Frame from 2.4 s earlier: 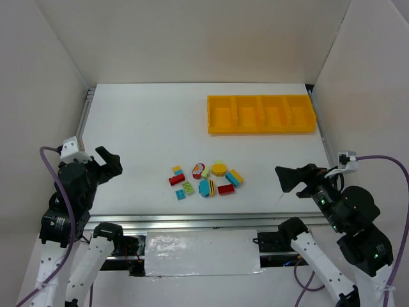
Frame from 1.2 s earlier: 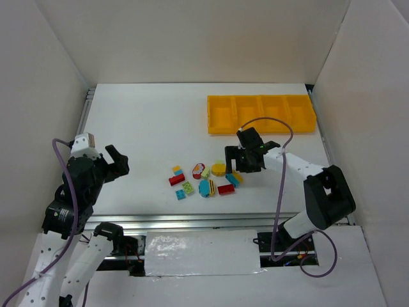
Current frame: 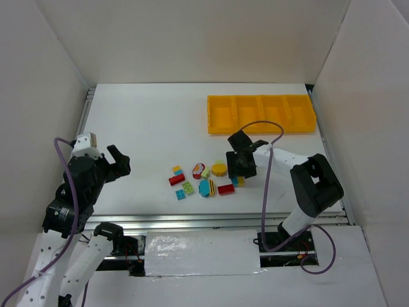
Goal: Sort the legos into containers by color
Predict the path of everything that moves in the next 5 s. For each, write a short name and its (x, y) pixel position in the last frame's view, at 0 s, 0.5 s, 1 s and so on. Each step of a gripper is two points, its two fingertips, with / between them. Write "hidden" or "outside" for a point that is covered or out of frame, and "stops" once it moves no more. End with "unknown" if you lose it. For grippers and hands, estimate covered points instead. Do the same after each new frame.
long teal brick: (235, 180) (237, 170) (216, 175) hidden hidden hidden (204, 178) (203, 187) (203, 189) (204, 186) (201, 184)
long yellow brick: (240, 179) (242, 169) hidden hidden hidden hidden (210, 175) (210, 185) (210, 188) (212, 185) (211, 183)
robot's left gripper: (104, 163)/(127, 157) (110, 162)/(133, 157) (173, 167)/(185, 161) (195, 169)/(204, 165) (202, 170)/(207, 168) (206, 170)/(210, 170) (201, 165)/(206, 166) (204, 176)/(204, 182) (205, 178)/(204, 184) (204, 171)/(205, 184) (204, 174)/(205, 180)
robot's right gripper: (231, 178)/(245, 177) (238, 170)/(248, 170) (209, 173)/(219, 169) (201, 182)/(211, 177) (201, 177)/(211, 172) (199, 180)/(214, 172) (205, 189)/(219, 175) (213, 195)/(217, 177) (207, 193)/(207, 186) (209, 188)/(210, 182) (206, 187)/(207, 181)

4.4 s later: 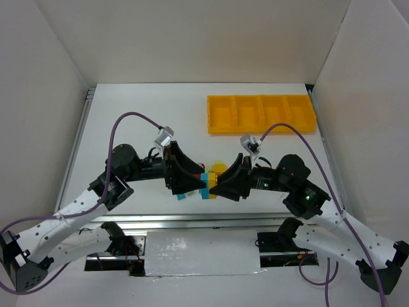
long teal brick: (204, 186) (202, 184) (196, 180) (184, 174) (162, 176) (164, 177) (183, 175) (197, 174) (208, 134) hidden (241, 119)
long yellow brick: (212, 185) (210, 184) (221, 175) (225, 139) (219, 112) (220, 120) stops
robot's left gripper: (204, 170)/(205, 184) (204, 175)/(205, 180) (201, 175)/(202, 181) (184, 163)/(189, 168) (157, 167)/(164, 171) (158, 168)/(165, 171) (185, 160)/(188, 164) (195, 165)/(196, 169) (165, 148)/(182, 147) (135, 163)/(158, 164) (136, 169)/(158, 172)
robot's right gripper: (209, 189)/(210, 183) (206, 187)/(207, 182) (216, 182)/(217, 176) (221, 123)/(228, 123) (216, 110)/(223, 110) (208, 109)/(227, 110) (201, 184)/(198, 168) (196, 183)/(194, 172) (204, 139)/(209, 138) (240, 104)/(247, 105) (242, 108)/(256, 110)

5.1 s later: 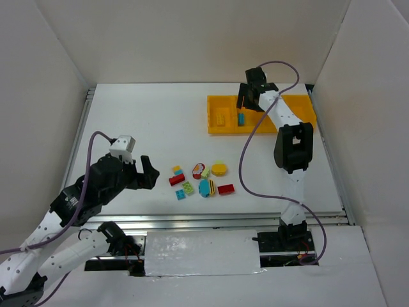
rounded yellow brick: (219, 169) (219, 169) (219, 169) (219, 169) (220, 170) (207, 171) (193, 192) (194, 190) (194, 188) (193, 185) (192, 176)
small lime green brick: (219, 163) hidden hidden hidden hidden hidden (188, 185) (188, 183) (188, 180) (187, 177) (184, 169)
robot's left gripper: (136, 169)/(158, 172) (131, 168)/(153, 169) (131, 168)/(154, 170) (133, 169)/(156, 171) (134, 169)/(156, 171) (149, 164)/(169, 163) (181, 169)/(193, 166) (186, 174)/(194, 172) (189, 173)/(194, 172) (187, 171)/(192, 171) (179, 163)/(184, 163)
robot's right gripper: (241, 108)/(257, 110) (206, 147)/(226, 145) (211, 165)/(231, 166) (212, 169)/(232, 170) (212, 170)/(227, 170) (202, 163)/(217, 157) (189, 201)/(195, 185) (188, 194)/(196, 179) (189, 191)/(198, 176) (186, 191)/(198, 171) (200, 187)/(210, 169)

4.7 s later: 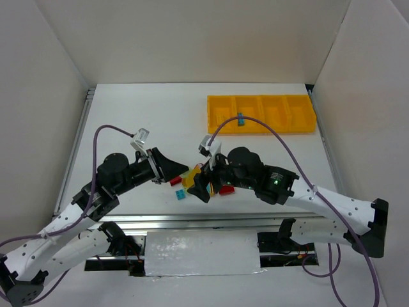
rounded yellow brick: (191, 179) (192, 173) (193, 182) (194, 185) (194, 185) (195, 185) (205, 173) (218, 129) (222, 106) (220, 111) (220, 111)
small lime green brick: (185, 172) (184, 167) (185, 175) (187, 178) (188, 177) (188, 176) (179, 165) (170, 164) (167, 169) (170, 171) (180, 175)
robot's left gripper: (183, 167)/(187, 167) (182, 160)/(186, 162) (188, 171)/(188, 178) (188, 169)/(189, 176) (188, 168)/(189, 177) (192, 172)/(192, 178) (180, 160)/(183, 165) (174, 163)/(179, 166) (166, 167)/(172, 171) (169, 169)/(175, 173) (184, 175)/(188, 180)
robot's right gripper: (188, 189)/(200, 169) (203, 181)/(211, 166) (204, 184)/(204, 172) (198, 194)/(196, 181) (194, 188)/(193, 183) (194, 187)/(194, 182) (204, 180)/(206, 176) (218, 100)/(225, 102) (216, 100)/(229, 103) (217, 106)/(232, 109) (208, 165)/(214, 159)

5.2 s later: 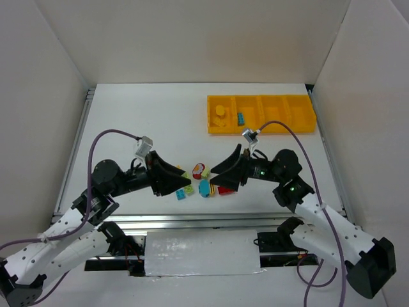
small lime green brick: (184, 177) (188, 175) (187, 173) (188, 172) (189, 171) (202, 155) hidden hidden (274, 108) stops
robot's left gripper: (188, 174)/(190, 180) (192, 170)/(195, 169) (188, 169)/(190, 165) (188, 171)/(190, 167) (186, 171)/(188, 166) (176, 163)/(185, 153) (133, 159)/(154, 152) (125, 168)/(148, 167) stops
robot's right gripper: (210, 180)/(211, 170) (197, 182)/(207, 164) (191, 182)/(204, 164) (180, 175)/(190, 161) (179, 173)/(185, 165) (184, 170)/(189, 163) (249, 109)/(256, 111) (267, 103)/(273, 106) (264, 96)/(280, 105) (207, 144)/(228, 144) (220, 180)/(240, 179)

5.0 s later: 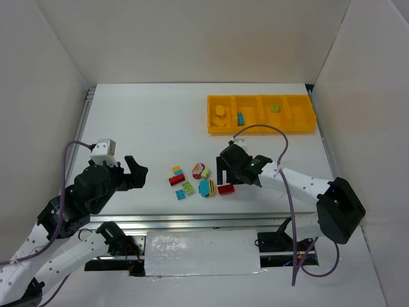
long red brick: (226, 189) (226, 189) (226, 190) hidden hidden hidden hidden hidden (291, 109) stops
robot's right gripper: (220, 180)/(240, 179) (218, 187)/(237, 185) (218, 191)/(237, 189) (220, 193)/(235, 191) (233, 151)/(248, 154) (281, 102)/(290, 113) (293, 92)/(304, 107) (276, 99)/(290, 113) (193, 151)/(214, 147) (196, 161)/(216, 162) (192, 165)/(212, 169)

